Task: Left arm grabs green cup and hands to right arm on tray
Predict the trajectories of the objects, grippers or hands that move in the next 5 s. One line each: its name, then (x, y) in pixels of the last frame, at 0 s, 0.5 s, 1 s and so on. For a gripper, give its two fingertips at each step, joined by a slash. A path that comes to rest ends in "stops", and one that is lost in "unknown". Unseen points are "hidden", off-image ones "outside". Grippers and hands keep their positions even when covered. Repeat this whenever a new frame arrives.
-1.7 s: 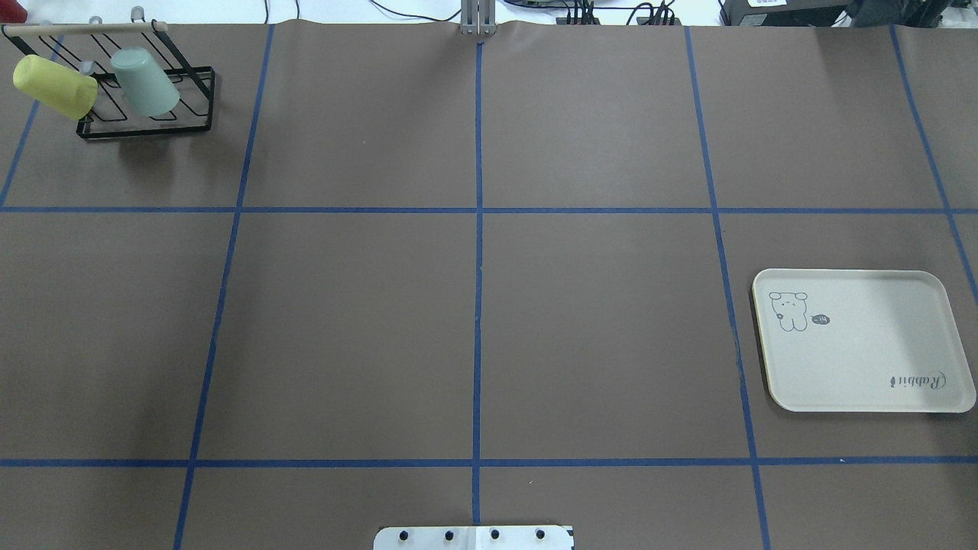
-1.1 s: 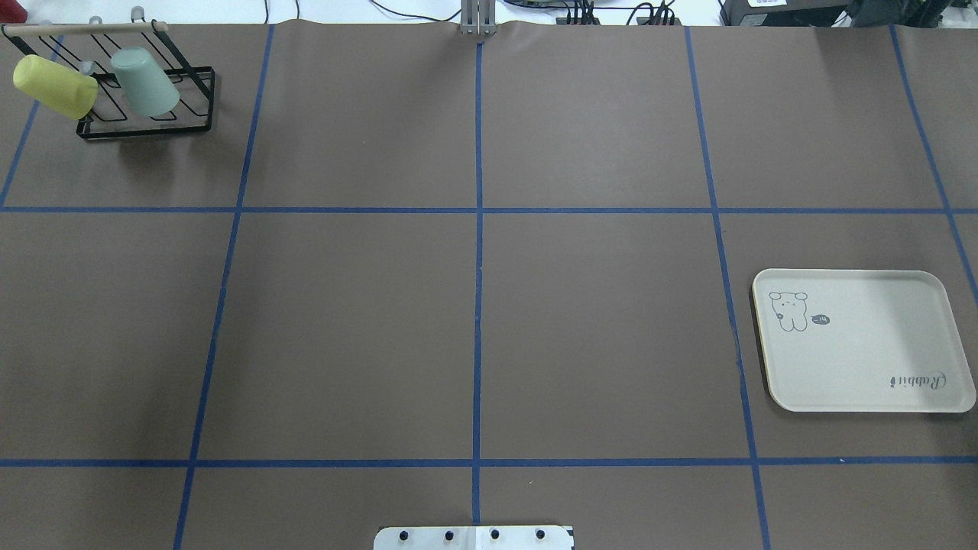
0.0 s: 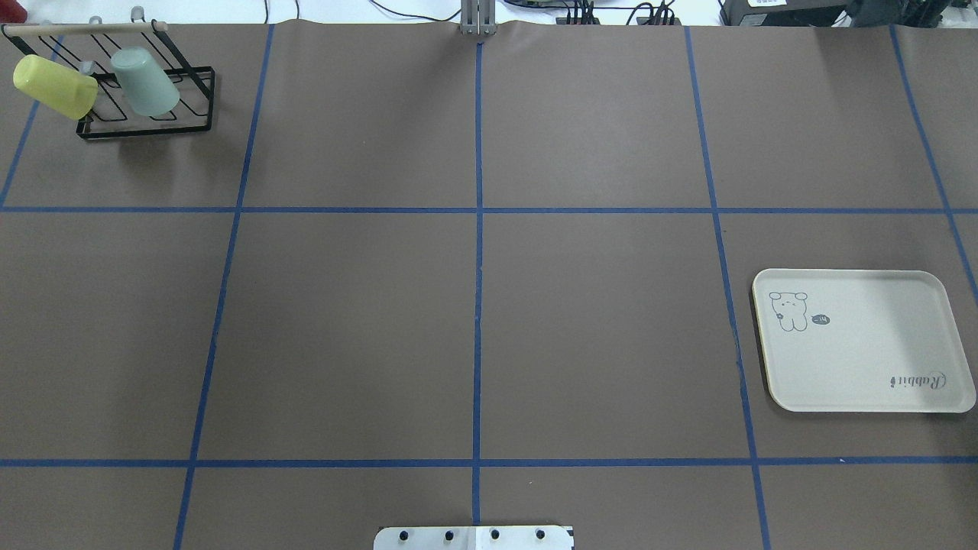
robot's left gripper: outside outside/(14, 68) outside/(68, 66) (3, 51)/(72, 40) (62, 67)/(126, 55) (100, 78)/(159, 66) (105, 76)/(164, 67) stops
robot's right gripper: outside outside outside (950, 113)/outside (887, 76)/(946, 72) (832, 68)/(888, 69) (804, 65)/(860, 68) (795, 69)/(851, 72) stops

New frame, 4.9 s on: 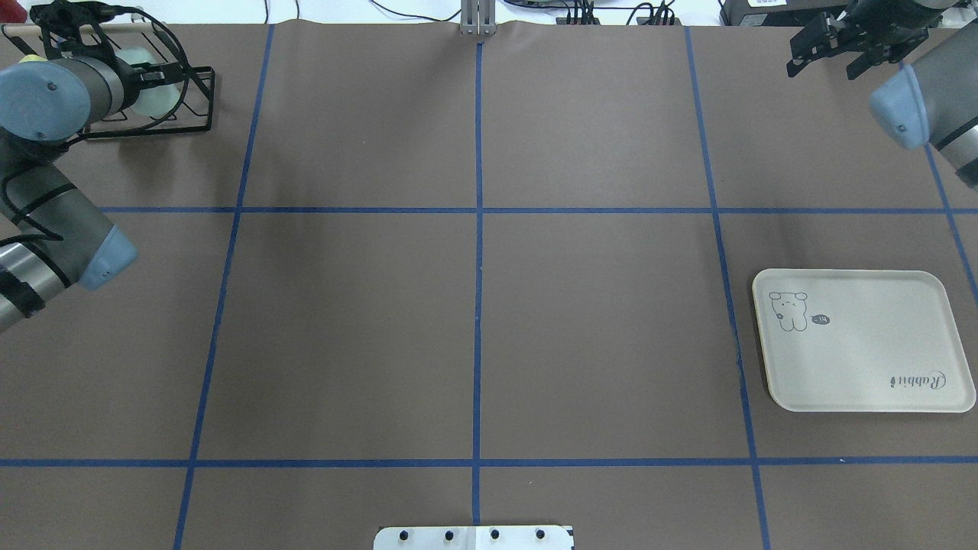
pale green cup: (145, 81) (144, 81) (143, 81) (142, 76) (138, 63) (123, 44) (94, 22) (70, 3) (85, 0) (107, 0) hidden
robot's left gripper: (112, 75)/(170, 70) (112, 76)/(168, 71) (120, 74)/(161, 70) (117, 70)/(158, 66) (115, 56)/(157, 52) (108, 36)/(152, 32) (60, 8)/(107, 6) outside outside outside outside
robot's right gripper: (791, 72)/(847, 74) (790, 73)/(846, 74) (790, 73)/(845, 74) (789, 74)/(845, 76) (789, 74)/(844, 76) (789, 75)/(844, 76) (789, 74)/(844, 76) (773, 63)/(827, 65) (722, 44)/(771, 62) (687, 23)/(728, 58) (649, 5)/(689, 52)

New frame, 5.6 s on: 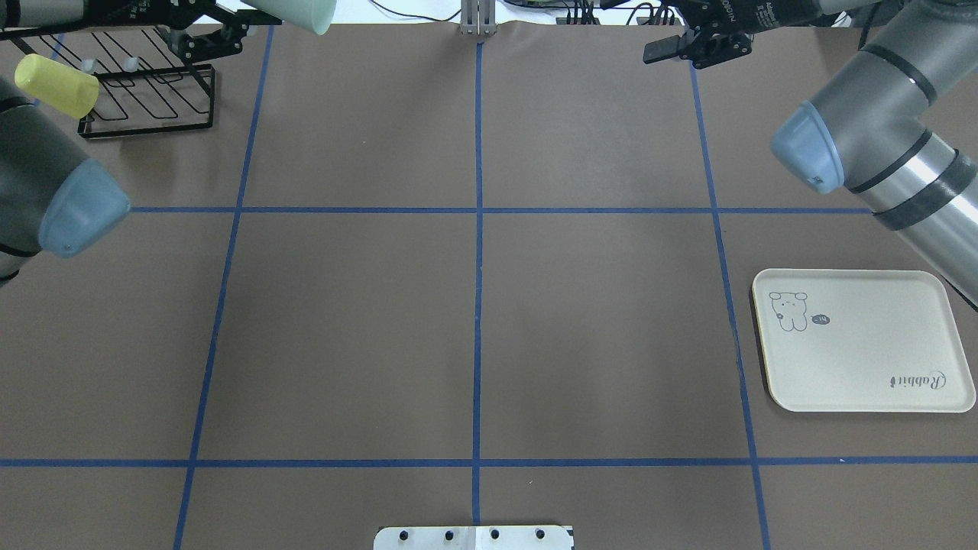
pale green cup: (290, 3) (325, 14) (357, 26) (384, 42) (407, 68) (427, 89) (439, 96) (450, 102) (456, 106) stops
robot's left gripper: (278, 14)/outside (318, 38)/outside (353, 61)/outside (384, 84)/(368, 12) (405, 114)/(391, 42) (431, 137)/(418, 65) (450, 146)/(436, 75) (454, 147)/(440, 76) (455, 148)/(441, 77) (456, 151)/(443, 80) (450, 168)/(432, 70)
robot's right gripper: (603, 4)/(642, 54) (573, 29)/(606, 79) (539, 53)/(568, 98) (499, 82)/(525, 122) (493, 91)/(515, 124) (493, 93)/(514, 124) (491, 101)/(508, 125) (486, 112)/(501, 132) (486, 119)/(497, 132) (489, 123)/(494, 128) (493, 125)/(494, 127)

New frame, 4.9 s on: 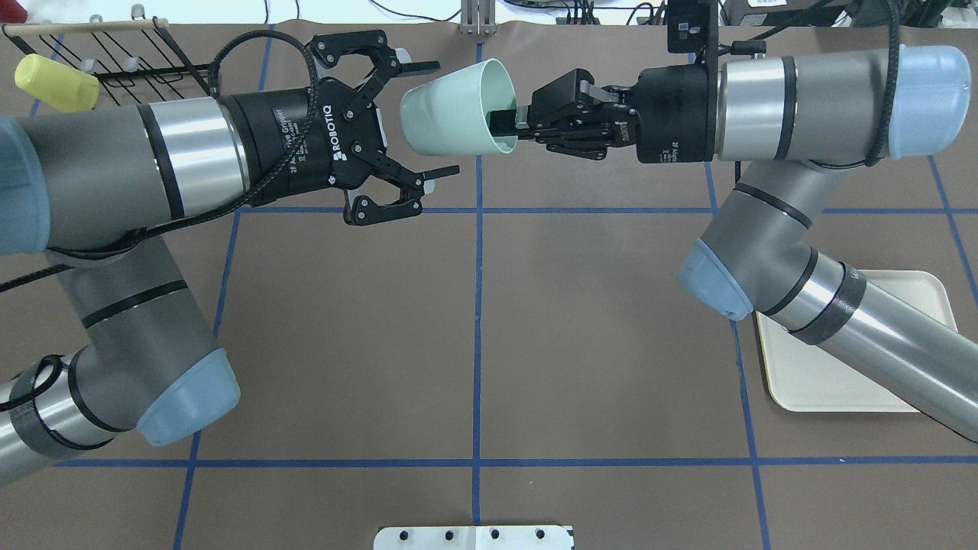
pale green cup: (458, 110) (465, 111) (520, 55) (602, 34) (691, 29) (755, 92) (820, 155) (876, 216) (876, 263) (877, 306) (876, 315)
robot's left gripper: (453, 163)/(436, 74) (446, 170)/(428, 71) (440, 170)/(428, 72) (421, 165)/(429, 77) (380, 141)/(413, 76) (285, 87)/(341, 45) (202, 63)/(268, 36) (111, 68)/(186, 56) (70, 87)/(147, 81) (54, 97)/(131, 94) (53, 99)/(130, 95)
robot's right gripper: (492, 125)/(493, 127) (497, 126)/(498, 128) (543, 69)/(544, 70) (626, 16)/(628, 17) (719, 31)/(721, 31) (803, 68)/(805, 68) (873, 133)/(875, 132) (899, 211)/(901, 210) (893, 270)/(895, 269) (898, 303)/(900, 301) (893, 303)/(895, 302)

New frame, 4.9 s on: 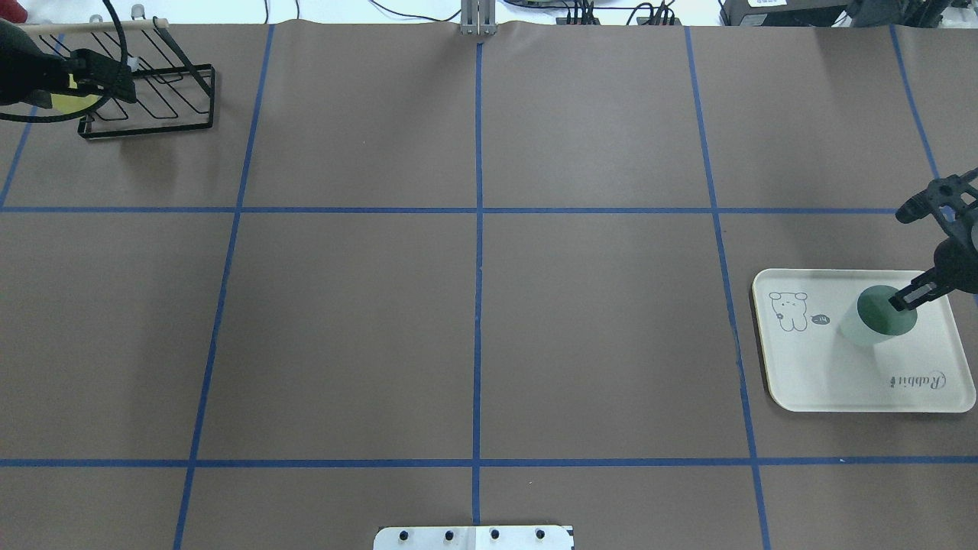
robot's left gripper: (53, 99)/(130, 95) (53, 99)/(130, 96) (46, 100)/(123, 97) outside/(42, 90) outside outside outside outside outside outside outside
robot's right gripper: (895, 304)/(897, 303) (888, 306)/(891, 304) (873, 310)/(908, 289) (913, 274)/(956, 256) (952, 231)/outside outside outside outside outside outside outside

